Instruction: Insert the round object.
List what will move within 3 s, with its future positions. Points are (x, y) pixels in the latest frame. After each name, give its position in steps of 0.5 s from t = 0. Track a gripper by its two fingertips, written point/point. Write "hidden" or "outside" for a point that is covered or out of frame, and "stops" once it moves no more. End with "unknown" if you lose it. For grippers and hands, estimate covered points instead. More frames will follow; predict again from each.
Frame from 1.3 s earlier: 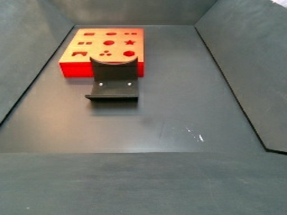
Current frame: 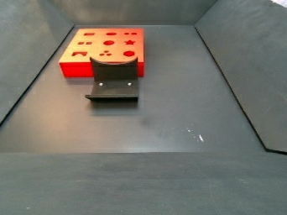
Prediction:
green cylinder peg: hidden (125, 2) (118, 6) (108, 16) (108, 21) (107, 25) (106, 26)
robot gripper: outside outside outside (100, 9)/(113, 8) (100, 16)/(113, 15) (99, 22)/(112, 21) (98, 23)/(111, 22)

